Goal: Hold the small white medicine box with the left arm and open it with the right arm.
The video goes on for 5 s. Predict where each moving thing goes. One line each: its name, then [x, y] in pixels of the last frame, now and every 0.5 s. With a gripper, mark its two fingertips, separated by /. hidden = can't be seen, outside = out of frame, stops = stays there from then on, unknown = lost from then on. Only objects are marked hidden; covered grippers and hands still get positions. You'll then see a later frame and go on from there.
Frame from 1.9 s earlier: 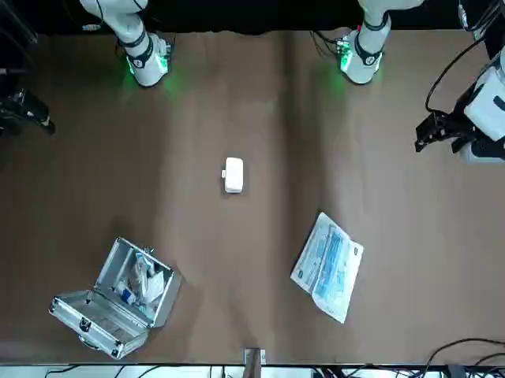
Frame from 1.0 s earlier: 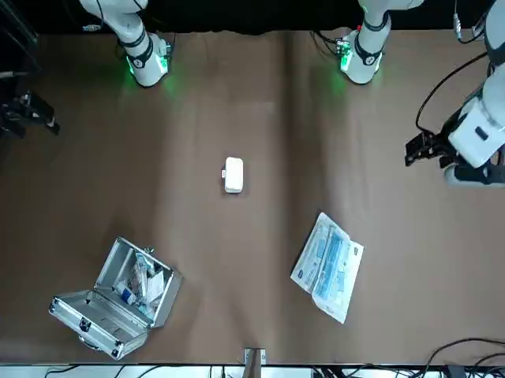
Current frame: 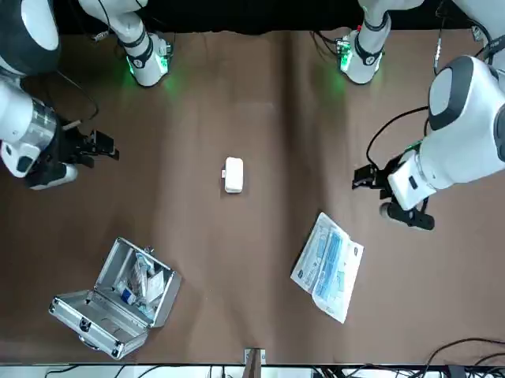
left gripper: [118, 158]/[92, 165] [143, 165]/[122, 172] [163, 171]/[147, 176] [171, 171]/[162, 174] [184, 167]/[182, 170] [194, 166]/[193, 169] [202, 164]/[200, 167] [208, 163]/[206, 167] [212, 165]/[211, 169] [216, 168]/[214, 172] [219, 170]/[217, 175]
right gripper: [353, 187]/[381, 198] [331, 186]/[354, 210] [307, 201]/[321, 235] [291, 200]/[296, 236] [278, 199]/[272, 234] [271, 181]/[260, 210] [259, 178]/[248, 203] [250, 176]/[239, 200] [246, 178]/[238, 202] [242, 176]/[235, 199] [241, 176]/[234, 197]

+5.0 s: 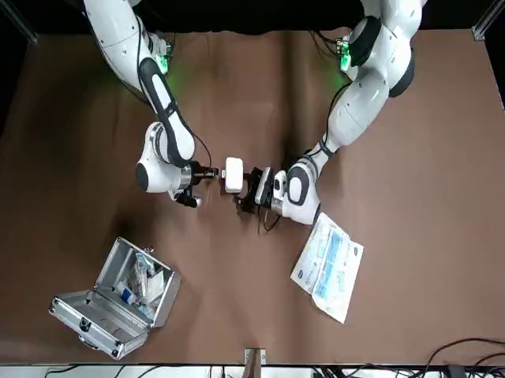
left gripper: [219, 170]/[217, 175] [224, 172]/[223, 176] [225, 172]/[224, 175] [225, 170]/[224, 174] [227, 168]/[226, 171] [230, 166]/[229, 169] [234, 165]/[234, 168] [241, 161]/[240, 165] [242, 161]/[241, 165] [250, 165]/[249, 168] [252, 165]/[251, 169]
right gripper: [241, 176]/[234, 197] [241, 181]/[236, 194] [241, 182]/[236, 193] [241, 182]/[236, 193] [241, 182]/[236, 193] [241, 182]/[236, 193] [241, 182]/[236, 193] [241, 182]/[236, 194] [247, 183]/[239, 203] [261, 185]/[252, 211] [273, 194]/[266, 224]

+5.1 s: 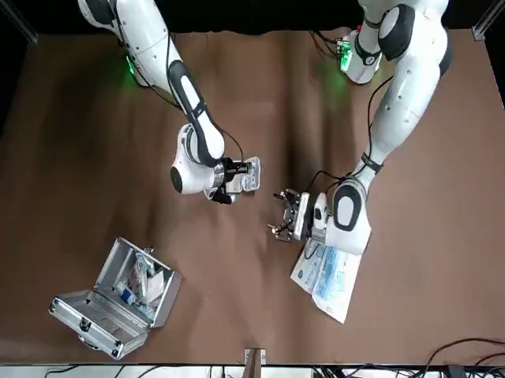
left gripper: [252, 165]/[251, 169] [253, 165]/[253, 169] [255, 167]/[254, 171] [256, 175]/[255, 178] [239, 180]/[238, 184] [184, 176]/[183, 181] [131, 171]/[131, 176] [99, 167]/[98, 173] [79, 154]/[57, 160] [64, 132]/[30, 138] [58, 128]/[21, 133]
right gripper: [275, 195]/[268, 226] [292, 198]/[282, 233] [299, 203]/[295, 236] [310, 210]/[315, 238] [325, 218]/[338, 239] [347, 222]/[366, 236] [369, 214]/[392, 222] [389, 190]/[416, 197] [406, 178]/[436, 184] [417, 169]/[449, 174] [424, 164]/[458, 167]

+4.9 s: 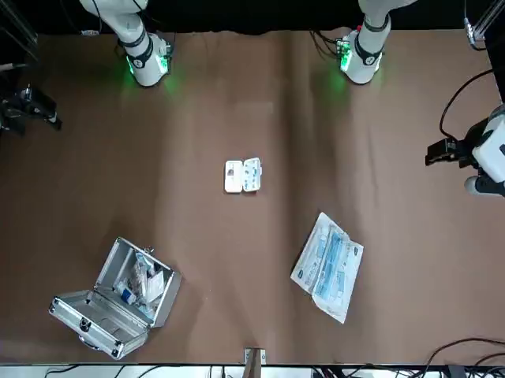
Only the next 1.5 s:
left gripper: [60, 128]/[23, 133] [49, 131]/[11, 134] [44, 132]/[6, 135] [41, 133]/[2, 136]
right gripper: [427, 164]/[460, 167] [410, 164]/[444, 164] [415, 161]/[450, 160] [425, 157]/[460, 156]

